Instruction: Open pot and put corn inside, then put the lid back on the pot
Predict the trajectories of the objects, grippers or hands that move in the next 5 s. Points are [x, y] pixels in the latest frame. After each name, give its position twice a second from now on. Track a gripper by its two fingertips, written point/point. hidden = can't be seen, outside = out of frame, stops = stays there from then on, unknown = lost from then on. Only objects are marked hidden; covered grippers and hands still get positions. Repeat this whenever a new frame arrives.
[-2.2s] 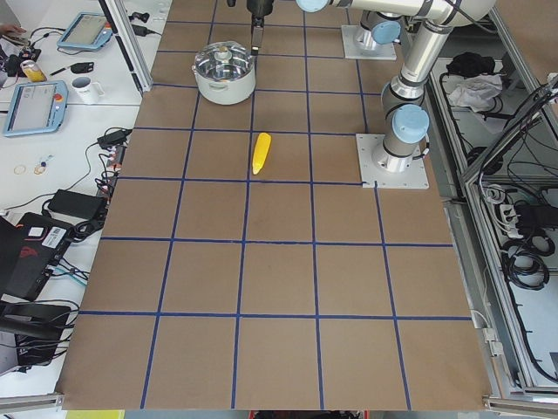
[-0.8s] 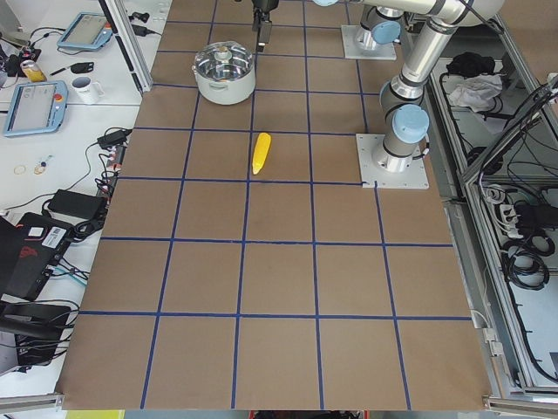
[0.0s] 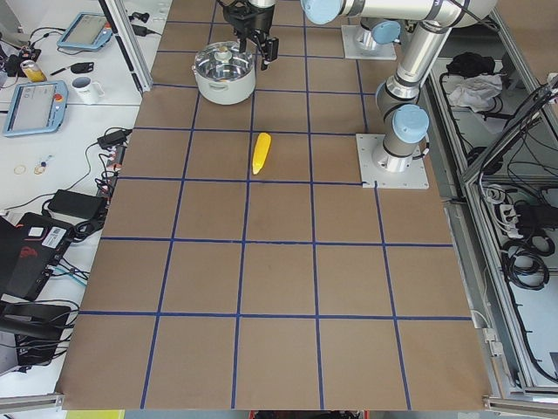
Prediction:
robot's left gripper: [263, 70]/[243, 55] [269, 83]/[247, 71] [273, 96]/[249, 87] [273, 112]/[249, 106] [274, 126]/[250, 121] [274, 138]/[250, 133] [269, 146]/[247, 141] [274, 152]/[252, 150] [271, 157]/[249, 155] stops

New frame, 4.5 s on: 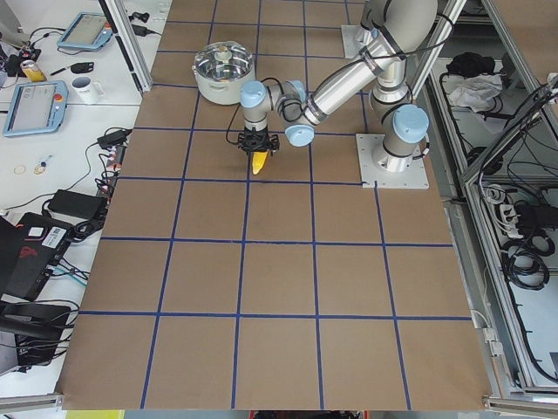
yellow corn cob: [261, 152] [261, 152] [261, 152] [261, 151] [261, 151] [262, 150] [263, 149] [264, 148] [260, 141] [258, 139] [257, 137]
robot's left gripper: [271, 155]/[249, 154] [272, 155]/[250, 155] [271, 155]/[250, 154] [270, 154]/[252, 153] [268, 153]/[253, 152] [267, 152]/[256, 151] [265, 151]/[258, 151] [268, 149]/[261, 149] [264, 142]/[257, 142] [262, 138]/[255, 137] [261, 136]/[254, 136]
robot's right gripper: outside outside outside outside outside outside [220, 34]/[227, 24] [214, 52]/[221, 41] [215, 56]/[221, 45] stops

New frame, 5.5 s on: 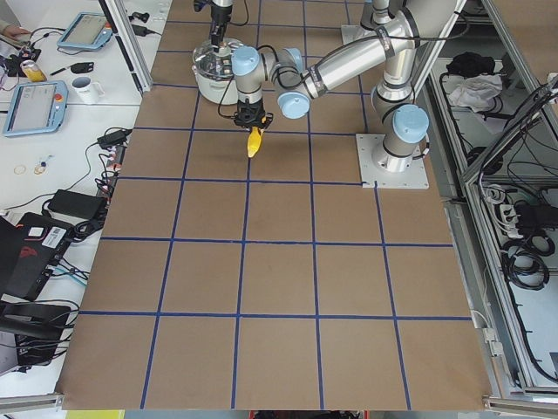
yellow corn cob: [255, 135] [250, 119] [244, 98] [237, 74] [232, 68] [228, 65] [224, 62] [223, 61] [222, 61] [222, 64] [220, 73]
glass pot lid: [222, 58] [236, 22] hidden hidden hidden hidden hidden hidden hidden hidden hidden
robot's left gripper: [260, 135]/[253, 135] [256, 125]/[250, 124] [249, 99]/[242, 99] [239, 69]/[232, 69] [233, 59]/[226, 59] [233, 61]/[226, 61] [229, 62]/[223, 63] [226, 60]/[219, 60] [226, 60]/[219, 60] [227, 59]/[217, 59] [228, 54]/[207, 53]
robot's right gripper: [216, 52]/[220, 46] [225, 23]/[227, 17] outside outside stops

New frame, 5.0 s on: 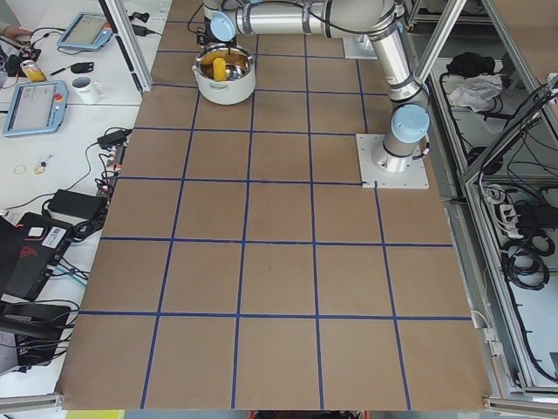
glass pot lid: hidden [243, 3] [240, 4] [235, 12] [229, 31] [223, 50] [222, 58] stops
robot's left gripper: [228, 54]/[207, 53] [227, 49]/[206, 43] [219, 44]/[201, 29] [209, 45]/[202, 26] [223, 34]/[223, 16] [249, 43]/[249, 25] [253, 55]/[254, 37] stops
robot's right gripper: outside outside outside [223, 9]/[226, 3] [217, 39]/[220, 33] [214, 48]/[218, 43] [216, 52]/[220, 46] stops

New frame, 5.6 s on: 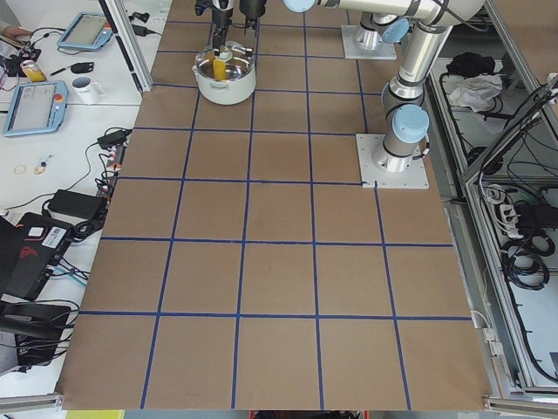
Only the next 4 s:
robot's right gripper: [217, 54]/[222, 44] [236, 13]/[240, 1] outside stops

